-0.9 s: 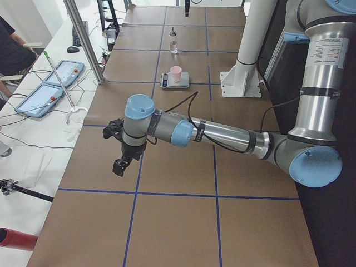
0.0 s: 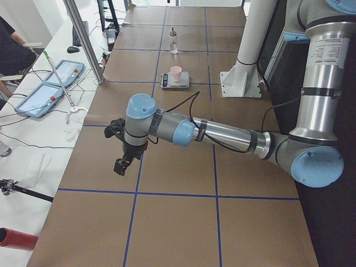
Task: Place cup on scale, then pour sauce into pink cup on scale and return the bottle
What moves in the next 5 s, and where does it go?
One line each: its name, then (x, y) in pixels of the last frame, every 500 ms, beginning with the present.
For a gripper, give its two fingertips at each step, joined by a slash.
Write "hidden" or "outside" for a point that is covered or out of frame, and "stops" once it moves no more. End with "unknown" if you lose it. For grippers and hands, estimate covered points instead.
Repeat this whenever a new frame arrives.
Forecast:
robot's left gripper: (123, 174)/(138, 160) (131, 185)/(145, 169) (146, 199)/(157, 181) (157, 196)/(165, 177) (159, 196)/(167, 176) (159, 196)/(165, 177) (158, 195)/(163, 175) stops
robot's right gripper: (169, 3)/outside (171, 4)/(168, 1) (172, 5)/(171, 1) (175, 6)/(173, 2) stops

